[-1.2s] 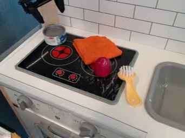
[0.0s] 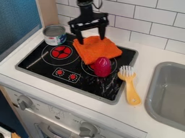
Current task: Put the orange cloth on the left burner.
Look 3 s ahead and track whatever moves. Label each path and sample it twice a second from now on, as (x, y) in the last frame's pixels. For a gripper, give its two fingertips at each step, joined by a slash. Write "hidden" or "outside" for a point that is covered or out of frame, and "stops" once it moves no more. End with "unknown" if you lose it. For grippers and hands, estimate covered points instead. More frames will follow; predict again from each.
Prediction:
orange cloth: (96, 49) (96, 49) (92, 51) (85, 53) (69, 56) (45, 64) (36, 66)
black robot gripper: (82, 44)/(102, 39) (88, 50)/(108, 47) (85, 54)/(105, 51) (78, 57)/(98, 54) (61, 58)/(81, 56) (37, 65)/(59, 62) (27, 67)/(49, 63)

